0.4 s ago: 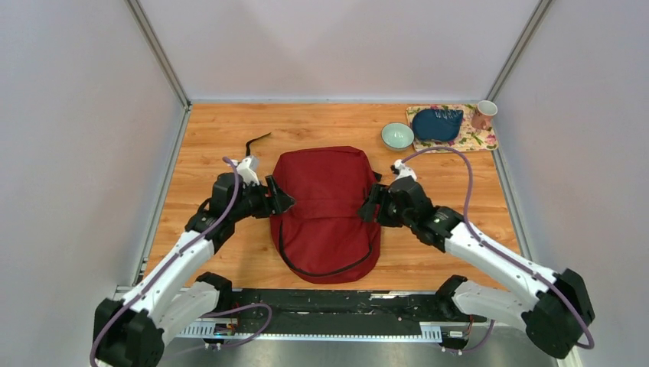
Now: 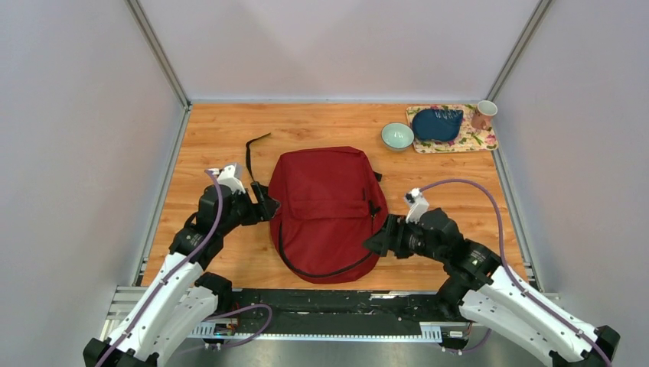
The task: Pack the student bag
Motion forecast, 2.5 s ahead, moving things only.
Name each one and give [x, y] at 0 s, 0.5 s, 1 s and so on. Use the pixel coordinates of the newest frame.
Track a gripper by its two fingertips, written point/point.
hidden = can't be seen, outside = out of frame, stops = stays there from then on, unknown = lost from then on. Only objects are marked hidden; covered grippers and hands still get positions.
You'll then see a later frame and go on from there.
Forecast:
robot's left gripper: [259, 206]/[278, 203] [255, 214]/[275, 210] [256, 220]/[276, 215] [252, 227]/[273, 222] [240, 232]/[261, 223] [231, 227]/[253, 217]
robot's right gripper: [363, 245]/[379, 244] [347, 275]/[368, 272] [337, 245]/[361, 247] [344, 243]/[366, 241] [395, 211]/[424, 217] [423, 197]/[451, 211]

